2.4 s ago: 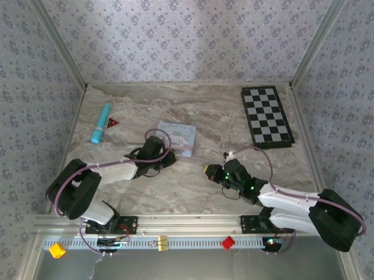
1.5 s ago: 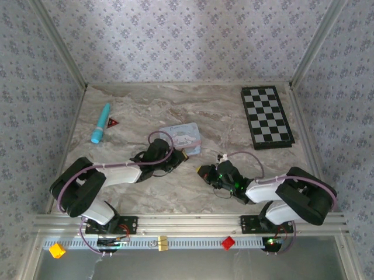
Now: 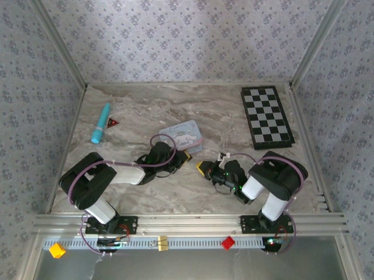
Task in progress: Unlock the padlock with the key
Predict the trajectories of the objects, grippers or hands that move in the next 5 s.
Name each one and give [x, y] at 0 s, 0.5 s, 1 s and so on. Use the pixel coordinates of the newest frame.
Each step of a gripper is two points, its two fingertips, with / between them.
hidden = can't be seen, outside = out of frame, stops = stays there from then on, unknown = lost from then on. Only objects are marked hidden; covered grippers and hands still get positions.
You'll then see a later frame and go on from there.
small key: [196, 164] [194, 162] [194, 162] [194, 161] [193, 161] [192, 160] [191, 158] [190, 156] [190, 155] [190, 157] [189, 160]
robot's right gripper: [197, 165]/[197, 165] [196, 162]/[196, 162] [196, 163]/[196, 163] [195, 162]/[195, 162] [195, 162]/[195, 162] [194, 160]/[194, 160] [193, 159]/[193, 159] [192, 157]/[192, 157] [192, 156]/[192, 156] [192, 159]/[192, 159] [190, 161]/[190, 161]

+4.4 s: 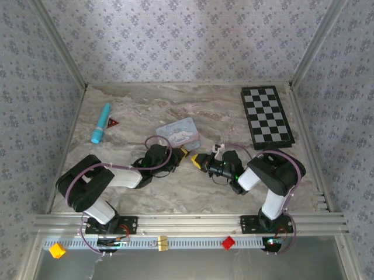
light blue cartoon tin box: [179, 135] [178, 138] [180, 136] [181, 135] [181, 134] [184, 133] [187, 131] stops
small padlock: [187, 153] [186, 156] [188, 155] [189, 154] [190, 153] [191, 150] [194, 149] stops
small key: [191, 157] [189, 160] [188, 159] [190, 160] [198, 162] [202, 164] [202, 165] [203, 166] [205, 164] [211, 161] [215, 162]
robot's left gripper: [185, 154]/[186, 153] [185, 158]/[187, 155] [188, 157]/[189, 154] [187, 157]/[190, 153] [188, 155]/[190, 152] [182, 158]/[187, 154] [187, 153]/[192, 149] [183, 153]/[191, 152] [185, 154]/[194, 154] [188, 149]/[197, 148] [188, 148]/[197, 148]
robot's right gripper: [192, 158]/[192, 158] [191, 161]/[191, 161] [190, 161]/[190, 161] [193, 163]/[193, 163] [201, 163]/[201, 163] [204, 165]/[204, 165] [204, 165]/[204, 165] [204, 166]/[204, 166] [206, 165]/[206, 165] [212, 161]/[212, 161] [217, 164]/[217, 164]

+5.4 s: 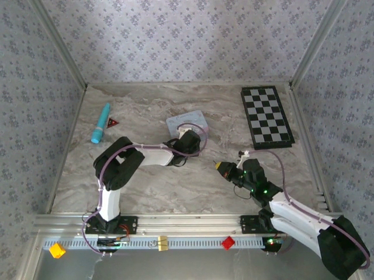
light blue cartoon tin box: [188, 127] [186, 128] [185, 132] [185, 136] [184, 140] [185, 140] [186, 139] stops
small padlock: [193, 145] [190, 146] [189, 149] [188, 152] [188, 156] [188, 155] [188, 153] stops
small key: [215, 163] [213, 166] [206, 165] [200, 164] [193, 163] [192, 160] [192, 159] stops
robot's left gripper: [189, 147]/[195, 146] [190, 145]/[192, 145] [186, 154]/[188, 153] [186, 159]/[188, 157] [187, 157]/[189, 155] [187, 154]/[188, 153] [188, 153]/[189, 151] stops
robot's right gripper: [217, 165]/[217, 165] [215, 168]/[215, 168] [205, 168]/[205, 168] [195, 166]/[195, 166] [194, 164]/[194, 164] [195, 162]/[195, 162] [193, 160]/[193, 160] stops

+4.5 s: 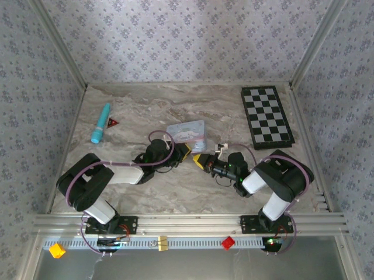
small padlock: [189, 152] [190, 152] [190, 152] [189, 152] [189, 153] [189, 152] [190, 149] [191, 146] [192, 146] stops
robot's right gripper: [194, 158]/[194, 158] [194, 158]/[194, 158] [194, 158]/[194, 158] [194, 158]/[194, 158] [193, 158]/[193, 158] [193, 157]/[193, 157] [194, 154]/[194, 154] [195, 152]/[195, 152] [197, 151]/[197, 151] [195, 153]/[195, 153] [198, 154]/[198, 154]

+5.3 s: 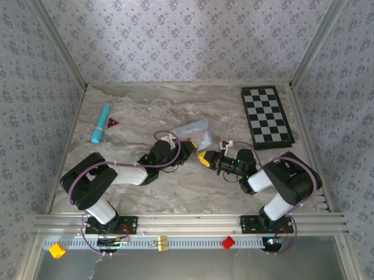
light blue cartoon tin box: [193, 136] [193, 136] [193, 136] [195, 139] [197, 141] [194, 143] [185, 145] [170, 150] [168, 151] stops
small padlock: [196, 147] [196, 147] [196, 148] [196, 151] [196, 153] [193, 157] [184, 160] [170, 165] [169, 167] stops
small key: [198, 153] [198, 153] [198, 152] [198, 153] [199, 154] [196, 164] [190, 185] [187, 172] [174, 169] [172, 170] [170, 170]
robot's left gripper: [196, 148]/[197, 146] [196, 148]/[197, 147] [197, 149]/[198, 147] [198, 148]/[199, 146] [197, 150]/[198, 148] [195, 157]/[196, 155] [183, 161]/[184, 159] [168, 165]/[170, 163] [167, 168]/[168, 166] stops
robot's right gripper: [199, 155]/[199, 155] [201, 155]/[201, 155] [200, 154]/[200, 154] [198, 151]/[198, 151] [199, 152]/[199, 158] [199, 160]/[203, 163] [192, 186]/[198, 177] [181, 185]/[186, 173] [170, 180]/[175, 171] [170, 178]/[173, 172] [169, 176]/[172, 171]

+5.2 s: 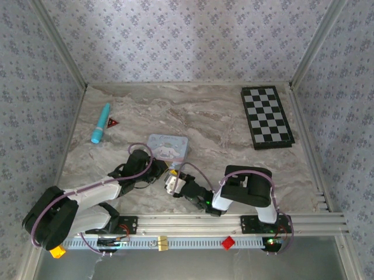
light blue cartoon tin box: [167, 152] [167, 152] [168, 152] [168, 152] [168, 151] [169, 150] [173, 147] [177, 145] [180, 143] [183, 142] [186, 139]
small padlock: [168, 167] [168, 167] [168, 167] [168, 167] [169, 166] [171, 165] [175, 164] [180, 163] [184, 163] [188, 161] [193, 159]
small key: [170, 170] [170, 170] [170, 170] [169, 170] [170, 170] [172, 169] [177, 167] [181, 167] [186, 167] [190, 166] [195, 164]
robot's left gripper: [167, 168]/[168, 167] [167, 168]/[169, 166] [167, 167]/[169, 166] [167, 167]/[169, 166] [168, 166]/[169, 165] [169, 165]/[171, 163] [174, 163]/[175, 162] [173, 164]/[180, 158] [154, 150]/[166, 141] [158, 147]/[172, 140] [174, 152]/[187, 148]
robot's right gripper: [169, 176]/[171, 172] [169, 173]/[171, 171] [169, 173]/[172, 169] [170, 172]/[171, 170] [170, 171]/[172, 169] [173, 169]/[173, 168] [177, 167]/[177, 167] [184, 168]/[184, 168] [187, 168]/[187, 168] [190, 167]/[190, 167] [198, 165]/[198, 165]

